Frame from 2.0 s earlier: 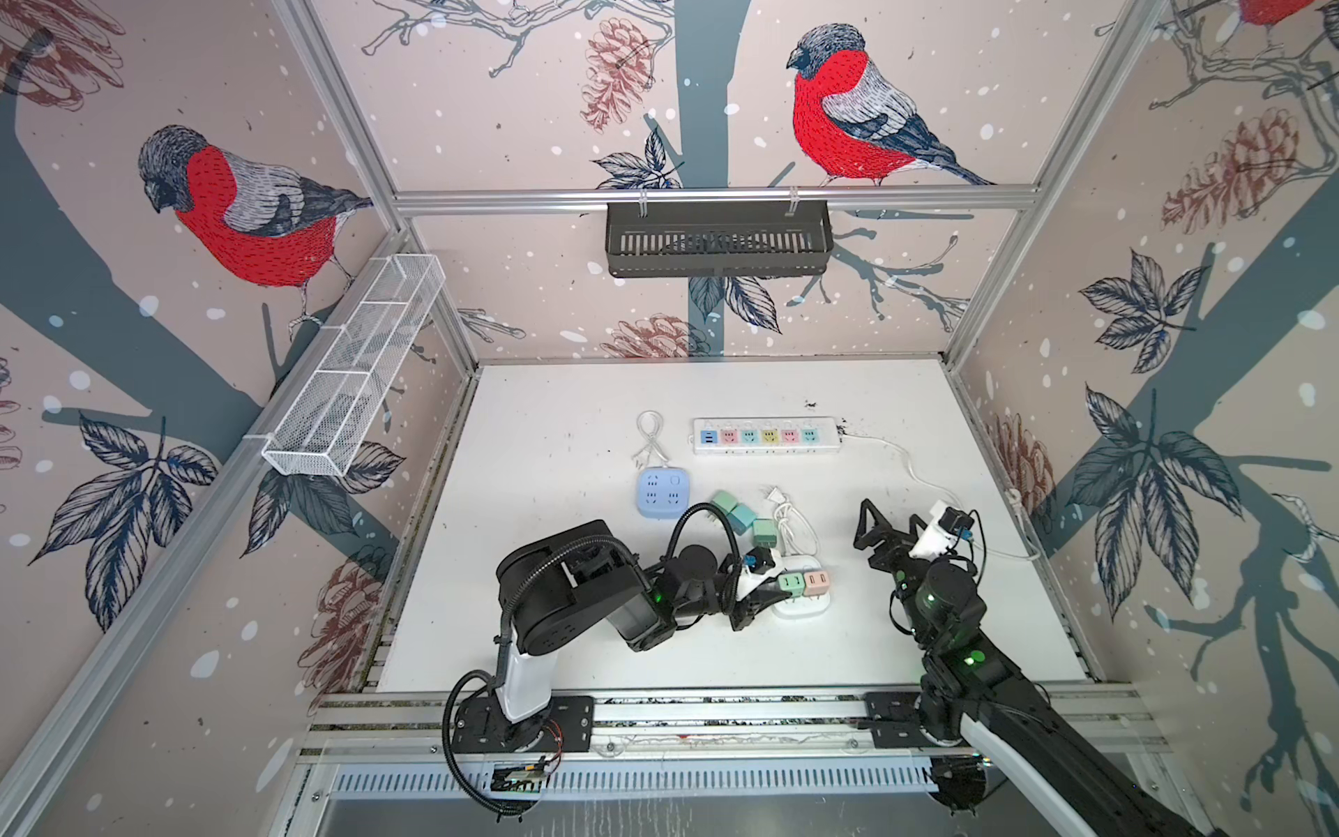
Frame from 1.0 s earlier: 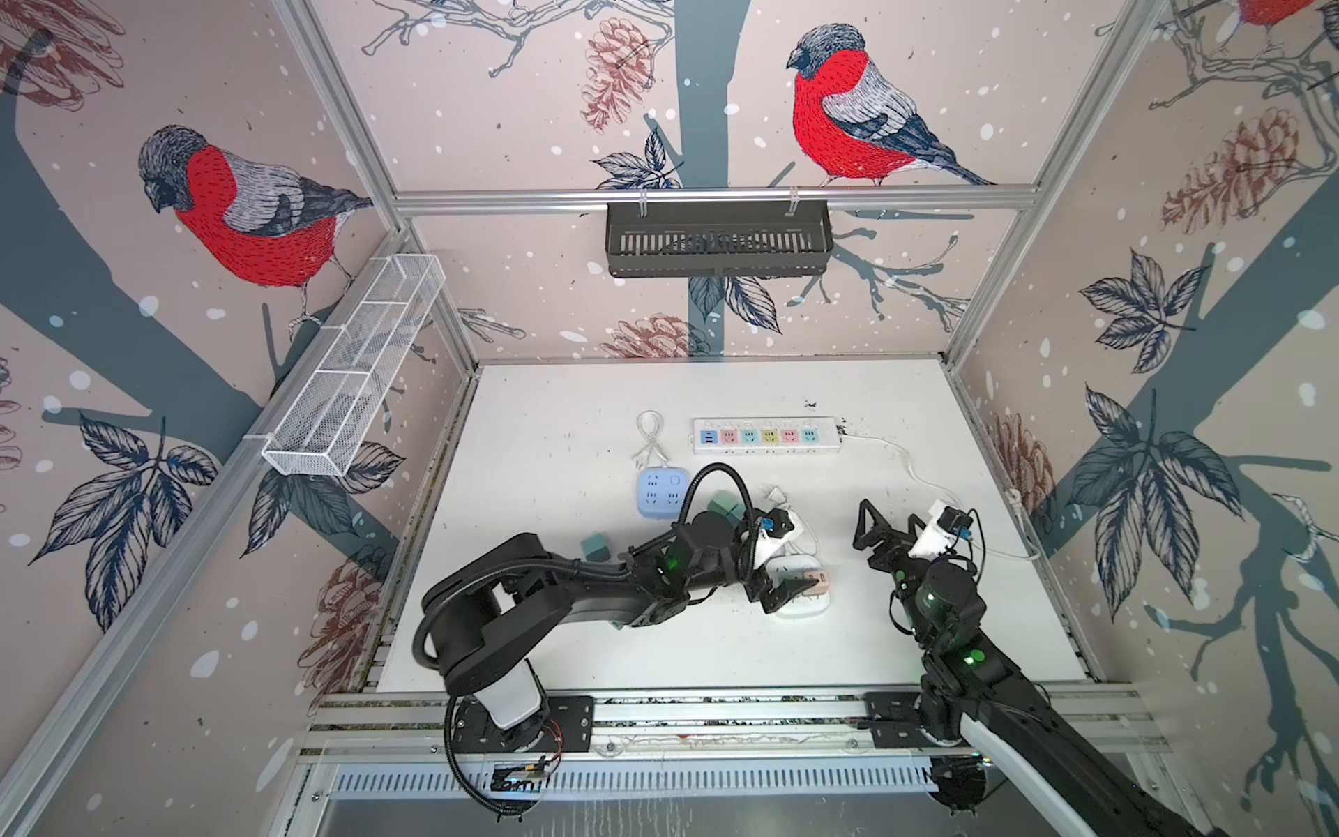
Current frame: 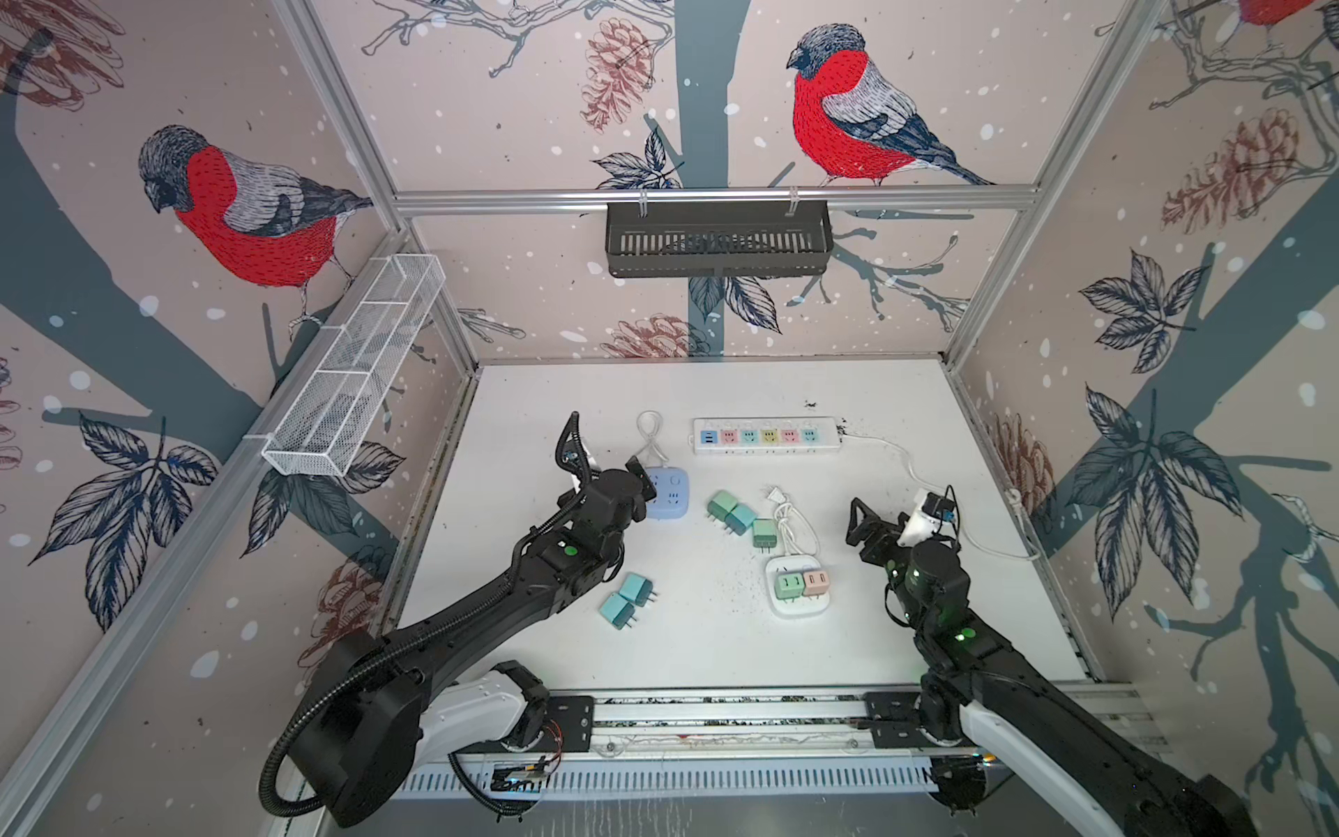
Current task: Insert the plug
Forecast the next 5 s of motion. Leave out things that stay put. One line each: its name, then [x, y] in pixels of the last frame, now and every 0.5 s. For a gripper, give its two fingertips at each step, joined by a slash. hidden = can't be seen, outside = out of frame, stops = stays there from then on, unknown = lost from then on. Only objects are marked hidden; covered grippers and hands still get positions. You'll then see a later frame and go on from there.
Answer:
blue square power socket: [663, 492] [663, 492] [663, 492] [663, 492] [663, 492] [655, 521] [669, 546] [686, 575] [693, 586] stops
left gripper: [653, 488]/[630, 462] [677, 458]/[656, 448] [682, 457]/[658, 452] [675, 458]/[655, 454] [669, 458]/[657, 456] [653, 483]/[640, 479] [667, 513]/[655, 508] [678, 535]/[664, 531] [677, 534]/[651, 525] [653, 552]/[618, 539] [637, 572]/[600, 558]
right gripper: [856, 498]/[904, 513] [854, 498]/[904, 513] [854, 498]/[904, 513] [854, 498]/[904, 513] [854, 498]/[904, 513] [851, 498]/[902, 513] [849, 498]/[900, 511] [824, 486]/[870, 494] [764, 530]/[803, 529] [717, 618]/[745, 611] [719, 631]/[749, 625]

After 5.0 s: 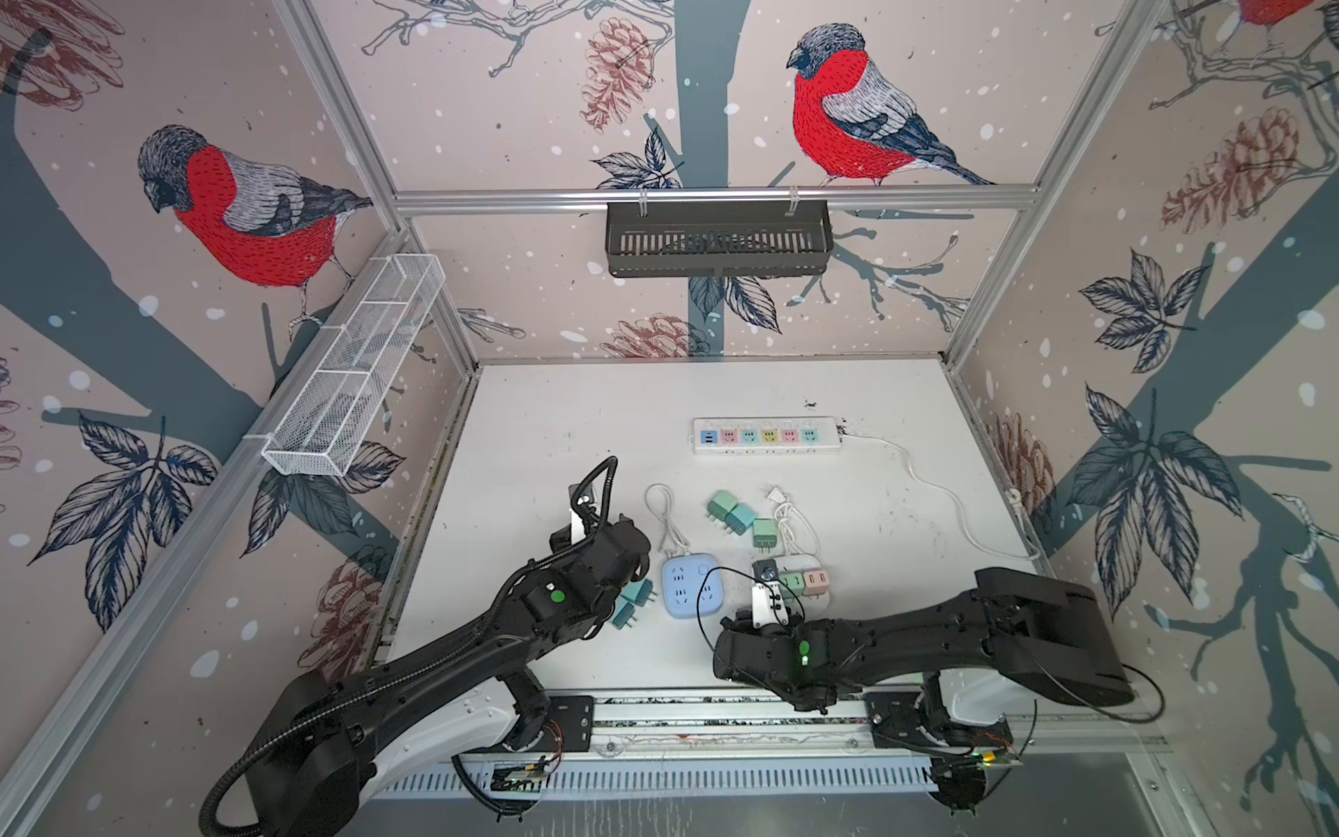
light green plug: [764, 534] [764, 534] [764, 534] [764, 534] hidden hidden hidden hidden hidden [726, 519] [722, 538]
white socket with green and pink plugs: [797, 586] [817, 575] [826, 571] hidden [826, 571] [826, 571] [826, 571] [826, 571] hidden hidden hidden
left gripper: [636, 573]/[598, 559] [613, 544]/[556, 532] [609, 531]/[546, 520] [615, 531]/[556, 517] [613, 529]/[552, 517] [613, 529]/[552, 517] [613, 529]/[554, 517] [607, 514]/[543, 504] [623, 502]/[564, 499] [659, 499]/[607, 497] [690, 502]/[638, 494]
right gripper: [720, 632]/[749, 626] [757, 591]/[787, 585] [759, 562]/[789, 557] [753, 540]/[780, 536] [747, 542]/[772, 538] [745, 542]/[768, 536] [746, 542]/[768, 536] [744, 514]/[765, 509] [728, 514]/[752, 504] [714, 533]/[741, 514] [709, 552]/[736, 529]

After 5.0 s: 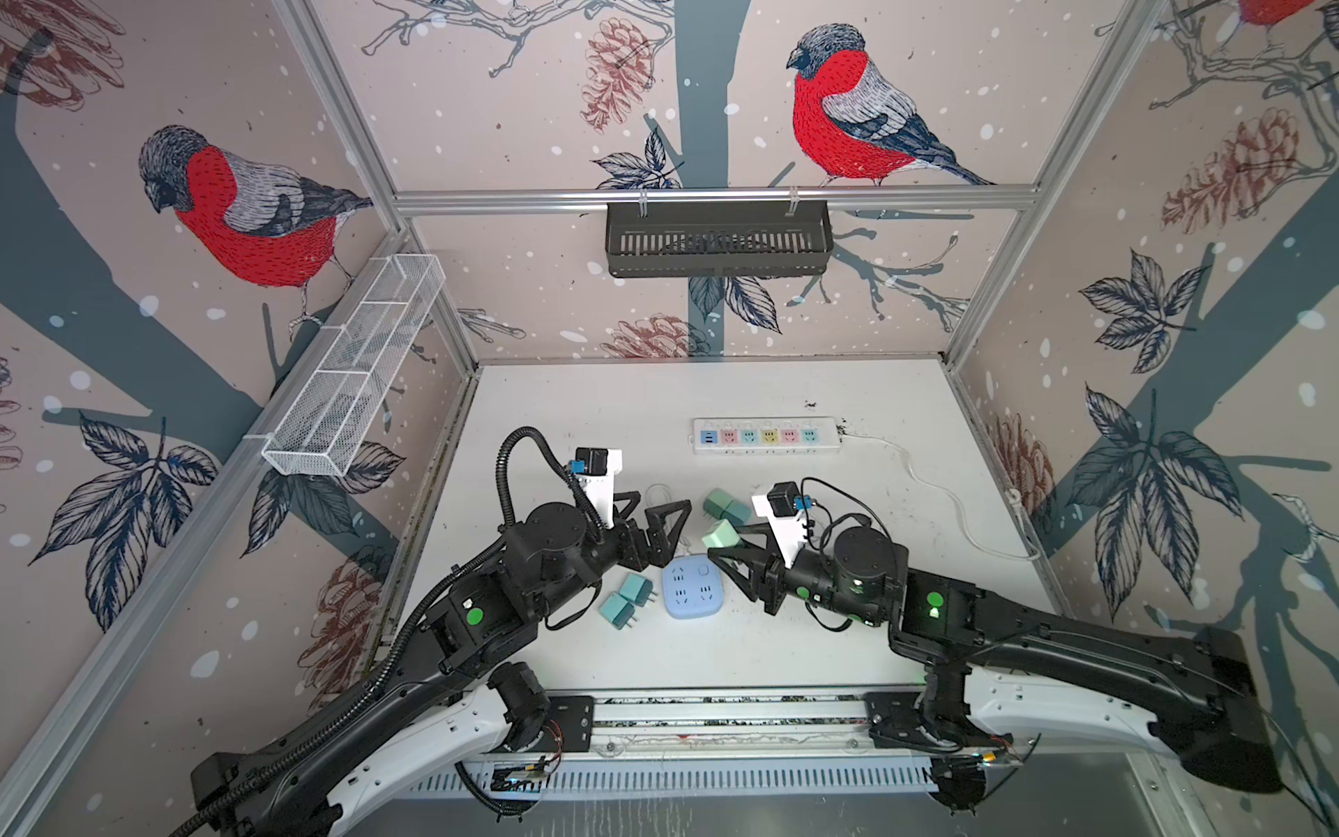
light green plug: [722, 538] [749, 556] [748, 554] [747, 551] [730, 531] [705, 498] hidden hidden hidden hidden hidden
left gripper: [690, 502]/[638, 494] [706, 506]/[662, 492] [724, 529]/[695, 511] [743, 551]/[728, 529] [736, 538]/[721, 518] [711, 506]/[697, 490] [696, 546]/[688, 529] [700, 581]/[696, 562] [703, 589]/[699, 570] [705, 599]/[701, 580] [707, 601]/[703, 582]
right gripper: [709, 552]/[736, 529] [737, 571]/[761, 545] [738, 568]/[757, 541] [740, 566]/[754, 537] [737, 563]/[766, 522] [761, 542]/[814, 500] [813, 514]/[869, 500] [841, 499]/[898, 506] stops

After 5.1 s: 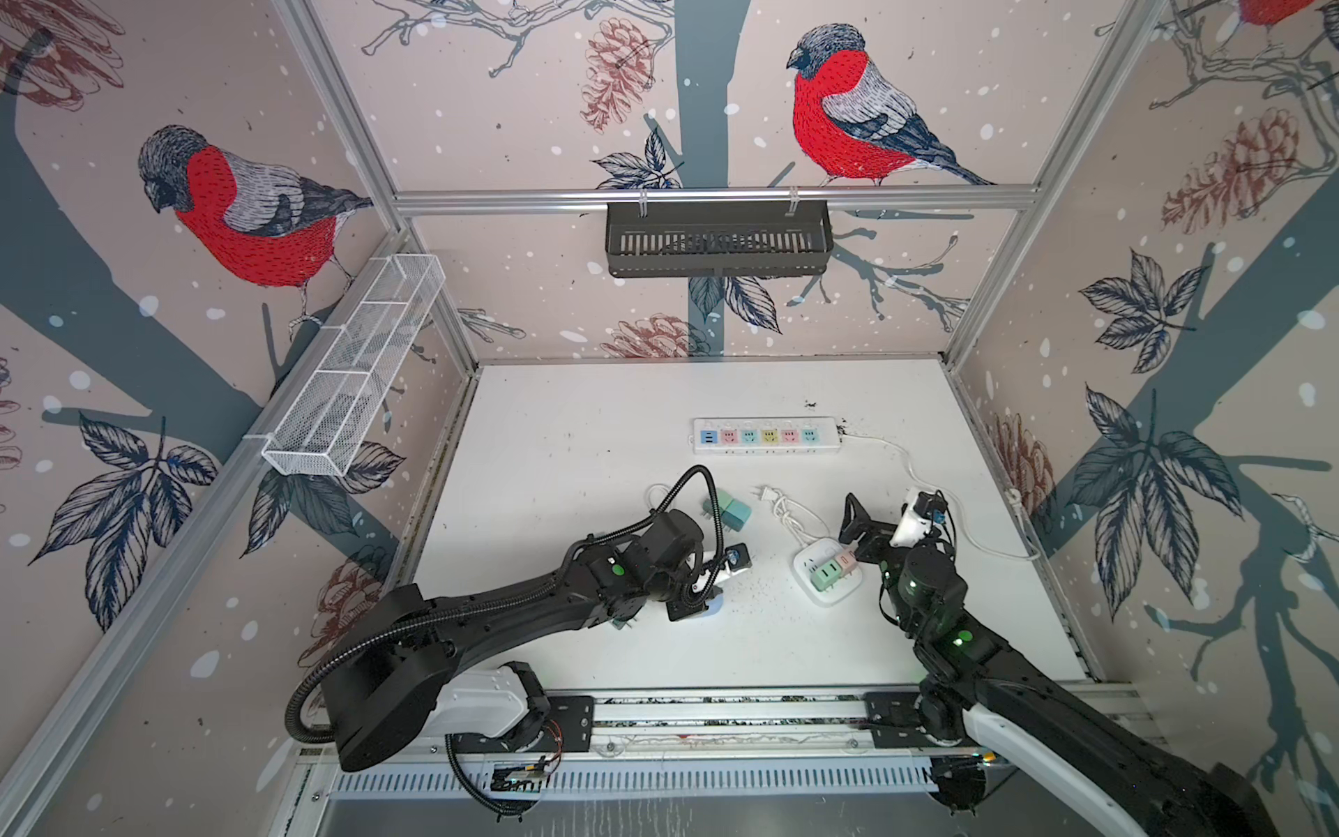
blue square power socket: [693, 586] [693, 586] [694, 586] [698, 584] [709, 578] [724, 572] [732, 584] stops
left gripper: [707, 601]/[703, 582] [707, 601]/[703, 582] [709, 599]/[703, 580] [713, 595]/[705, 576] [725, 587]/[715, 570] [742, 580]/[732, 564] [753, 590]/[740, 570] [757, 557]/[730, 538] [755, 494]/[709, 479] [655, 478]/[601, 470] [619, 469]/[562, 462]
right gripper: [849, 494]/[906, 504] [849, 494]/[906, 504] [849, 494]/[906, 504] [849, 494]/[906, 504] [849, 494]/[906, 504] [849, 494]/[906, 504] [851, 494]/[906, 504] [851, 494]/[906, 504] [851, 494]/[906, 504] [819, 488]/[865, 493] [770, 492]/[806, 494]

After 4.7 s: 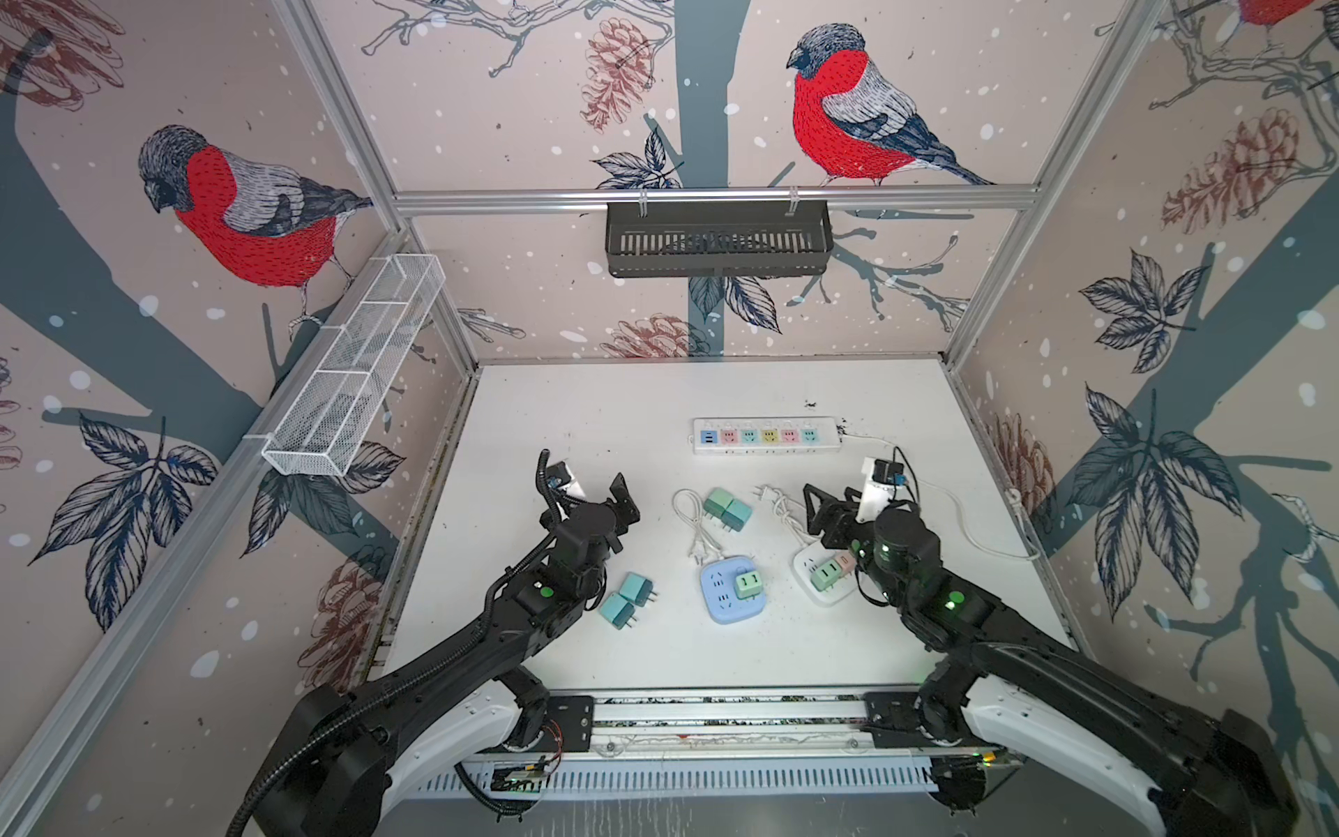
teal plug: [734, 515] [734, 515] hidden hidden hidden hidden hidden hidden hidden hidden [773, 530]
left gripper: [621, 473]/[565, 467] [617, 467]/[561, 460] [615, 465]/[559, 458] [613, 465]/[554, 458] [613, 465]/[556, 459] [613, 466]/[558, 460] [615, 467]/[561, 460] [618, 469]/[565, 460] [628, 470]/[577, 461] [666, 476]/[626, 469] [713, 499]/[685, 485]
right gripper: [808, 485]/[851, 490] [751, 496]/[783, 496] [724, 516]/[751, 512] [723, 521]/[745, 511] [725, 521]/[745, 511] [725, 521]/[745, 511] [727, 521]/[746, 510] [729, 520]/[749, 509] [733, 518]/[754, 508] [747, 520]/[770, 511] [759, 531]/[786, 518]

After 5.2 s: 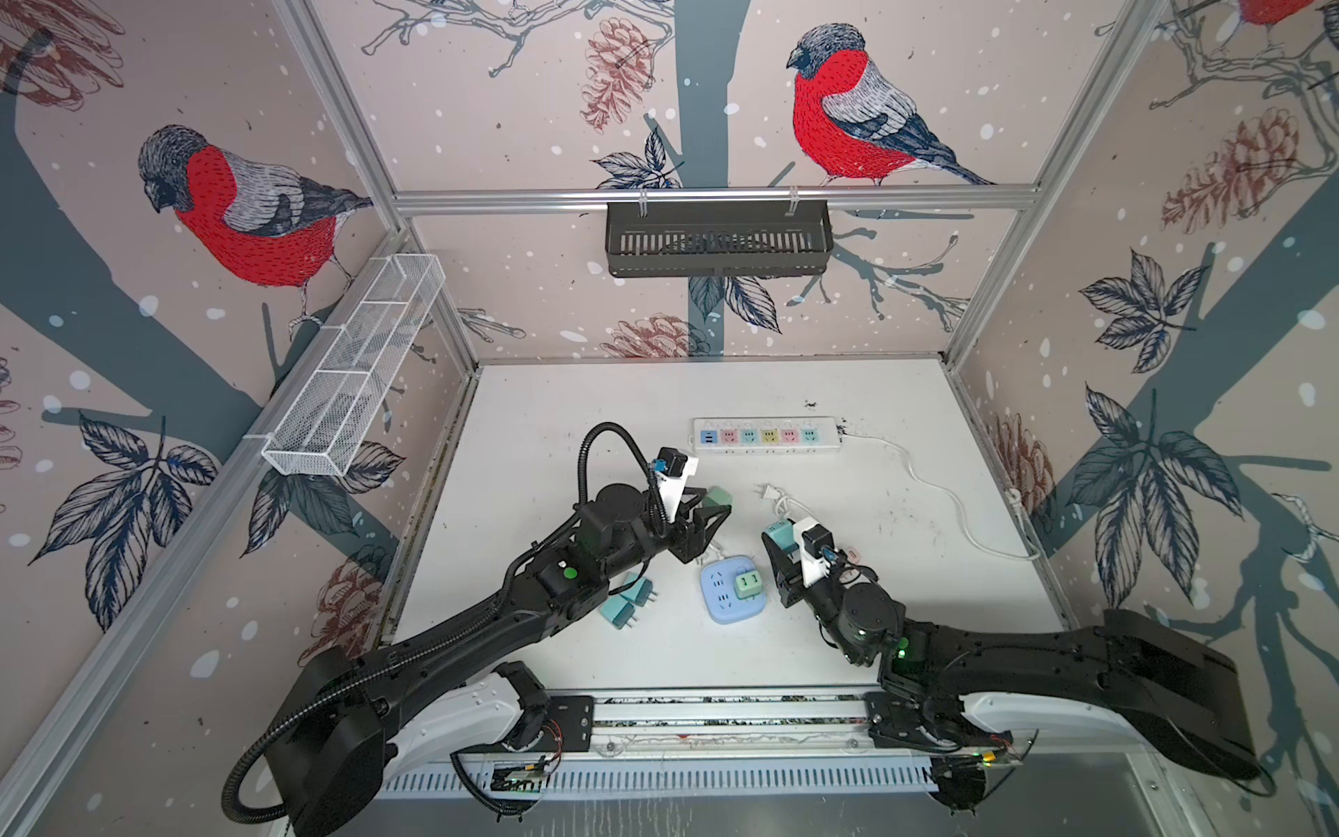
left gripper: [730, 506]/[703, 490] [768, 529]/[747, 508] [789, 552]/[772, 531] [790, 556]/[774, 536] [779, 562]/[765, 543] [720, 581]/[710, 559] [711, 603]/[703, 583] [726, 607]/[720, 586] stops
right gripper: [766, 538]/[793, 525] [757, 555]/[787, 536] [770, 561]/[793, 538] [770, 563]/[793, 539] [774, 560]/[801, 535] [793, 537]/[839, 513] [824, 507]/[880, 499] [841, 500]/[895, 504] stops

